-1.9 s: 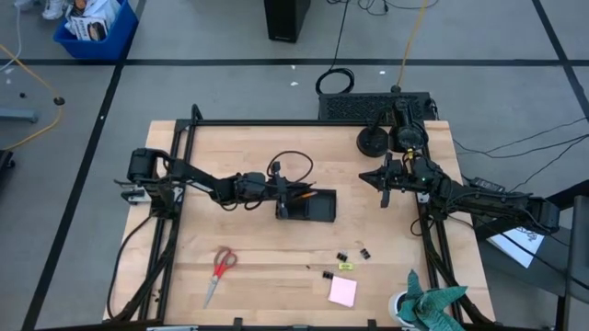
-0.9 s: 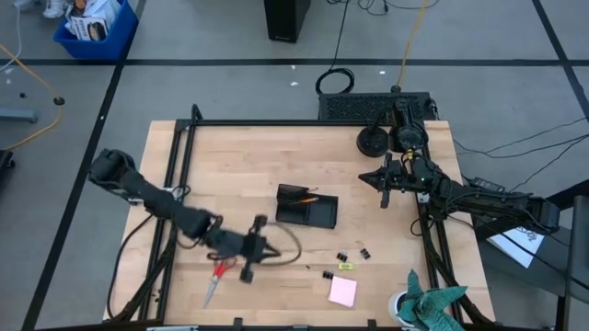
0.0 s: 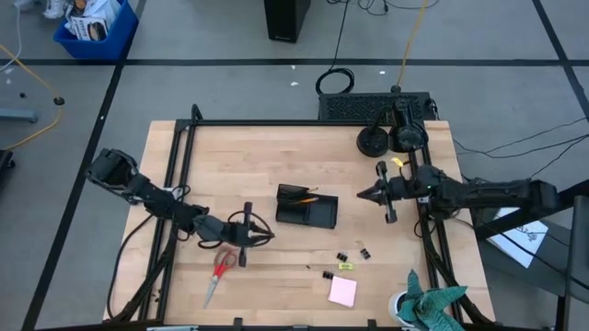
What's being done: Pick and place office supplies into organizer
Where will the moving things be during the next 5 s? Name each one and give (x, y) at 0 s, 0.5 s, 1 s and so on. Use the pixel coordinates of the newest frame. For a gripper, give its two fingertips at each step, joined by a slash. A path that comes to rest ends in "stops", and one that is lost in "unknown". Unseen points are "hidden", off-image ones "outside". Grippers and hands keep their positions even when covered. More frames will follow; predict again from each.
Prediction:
black binder clip: (341, 257) (341, 257) (341, 257) (341, 257) (341, 257) (341, 257) (341, 257) (339, 254) (306, 235) (299, 224) (294, 215)
robot's left gripper: (275, 235)/(275, 237) (275, 221)/(275, 222) (273, 212)/(273, 215) stops
robot's right gripper: (359, 192)/(359, 192) (345, 217)/(345, 211) (337, 244)/(336, 234) (343, 255)/(343, 246) (342, 257)/(342, 248) (342, 259)/(342, 250) (342, 257)/(342, 253) (339, 254)/(339, 254) (310, 236)/(310, 236) (293, 222)/(293, 222) (293, 218)/(293, 218)

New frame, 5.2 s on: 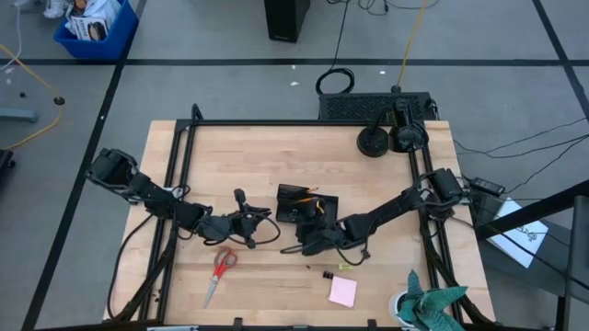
black binder clip: (328, 275) (328, 275) (328, 275) (328, 275) (328, 275) (328, 274) hidden (294, 222) hidden hidden hidden
robot's right gripper: (293, 217)/(293, 217) (294, 219)/(294, 218) (295, 219)/(296, 215) (311, 258)/(310, 252) (325, 275)/(325, 267) (327, 274)/(326, 268) (324, 267)/(324, 267) (298, 239)/(298, 238) (292, 218)/(292, 218) stops

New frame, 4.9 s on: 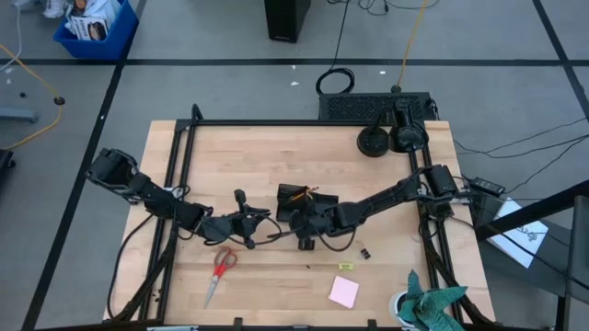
robot's left gripper: (271, 211)/(271, 214) (274, 233)/(273, 236) (237, 284)/(234, 286) (238, 283)/(235, 285) (238, 283)/(236, 285) (243, 278)/(241, 280) (246, 275)/(244, 278) (249, 272)/(247, 275) stops

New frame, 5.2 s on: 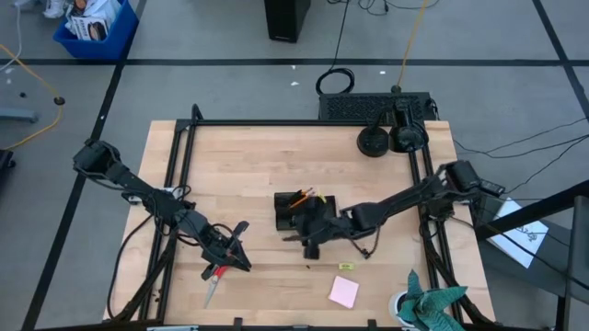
black binder clip: (364, 253) hidden hidden hidden hidden hidden hidden hidden hidden (297, 233) (287, 220)
robot's left gripper: (252, 269)/(249, 272) (252, 268)/(250, 271) (256, 262)/(255, 265) (266, 234)/(266, 237) stops
robot's right gripper: (291, 233)/(292, 219) (335, 259)/(336, 247) (357, 256)/(361, 245) (357, 256)/(361, 245) (364, 254)/(368, 243) (363, 259)/(367, 248) (363, 259)/(366, 249) (361, 256)/(362, 252) (356, 250)/(356, 250) (310, 246)/(310, 246) (288, 214)/(288, 214)

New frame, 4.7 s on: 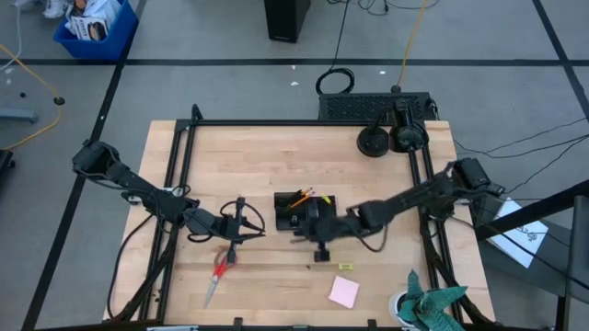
black binder clip: (297, 233) (281, 211) (283, 216) (285, 221) (287, 226) (284, 224) stops
robot's right gripper: (297, 231)/(297, 231) (287, 214)/(287, 214) (290, 218)/(290, 218) (287, 221)/(287, 221) (289, 228)/(289, 228) (290, 224)/(290, 224) (291, 220)/(291, 220) (291, 223)/(290, 221) (292, 230)/(292, 228) (306, 249)/(306, 249) (336, 267)/(334, 262)

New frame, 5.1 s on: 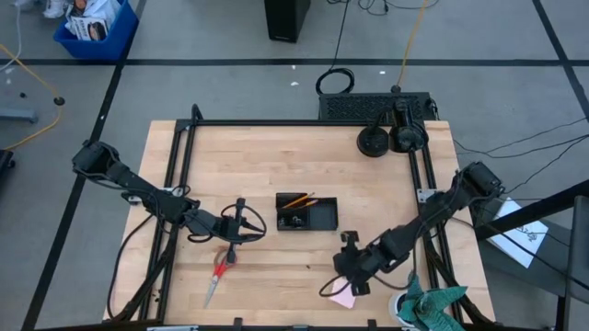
yellow-green binder clip: hidden hidden (345, 267) (335, 262) (324, 257) (314, 252) (305, 241) (297, 230) (290, 222) stops
robot's right gripper: (338, 271)/(336, 263) (342, 273)/(341, 262) (347, 271)/(347, 260) (345, 266)/(345, 261) (337, 261)/(337, 257) (310, 248)/(310, 245) (292, 230)/(292, 226) (290, 222)/(290, 219) (293, 223)/(293, 220) (293, 225)/(293, 217) (295, 238)/(295, 230)

